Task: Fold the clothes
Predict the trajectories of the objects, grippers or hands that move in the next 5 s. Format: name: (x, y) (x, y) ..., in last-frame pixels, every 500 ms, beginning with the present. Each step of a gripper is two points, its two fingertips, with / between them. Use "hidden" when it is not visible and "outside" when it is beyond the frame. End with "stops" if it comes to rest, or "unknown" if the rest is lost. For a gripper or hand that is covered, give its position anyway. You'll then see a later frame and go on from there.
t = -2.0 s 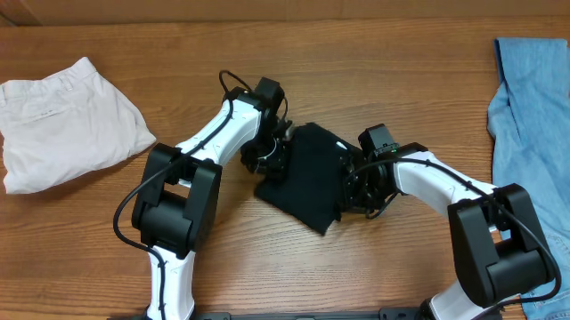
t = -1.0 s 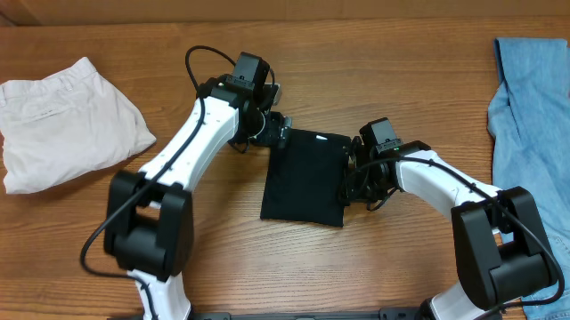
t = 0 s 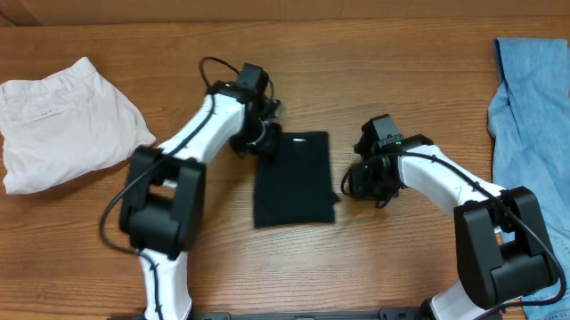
folded black garment: (294, 180) (171, 143) (103, 120) (72, 114) (60, 122) (53, 128) stops
robot's left gripper: (265, 148)/(266, 149) (153, 111)/(154, 111) (73, 97)/(74, 96) (17, 102)/(18, 101) (4, 112)/(7, 109) outside/(11, 123) outside (51, 74)/(96, 53) (171, 90)/(221, 92) (169, 128)/(219, 131) (167, 179)/(215, 179)
robot's right gripper: (354, 195)/(363, 195) (378, 167)/(388, 168) (379, 169)/(389, 170) (380, 171)/(390, 172) (380, 171)/(390, 172) (380, 172)/(390, 173) (380, 173)/(390, 173) (358, 162)/(398, 164) (352, 136)/(391, 137) (376, 139)/(421, 141) (388, 196)/(432, 196)

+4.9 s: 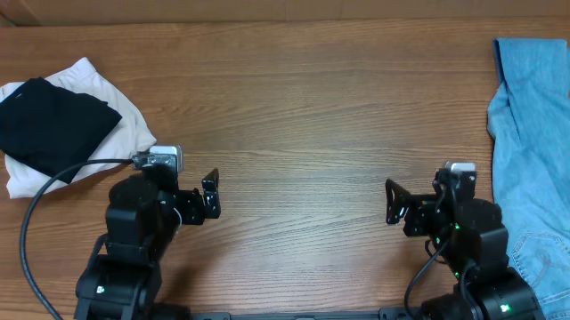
robot's left gripper: (165, 171)/(214, 171) (170, 199)/(217, 197) (172, 200)/(218, 198) (174, 201)/(220, 199) (175, 203)/(221, 201) (175, 203)/(221, 201) (175, 203)/(221, 201) (163, 201)/(211, 199) (168, 195)/(213, 194) (160, 189)/(206, 187) (160, 189)/(206, 187)
robot's right gripper: (389, 185)/(434, 183) (389, 212)/(433, 212) (392, 213)/(437, 213) (411, 192)/(460, 190) (387, 195)/(433, 182) stops

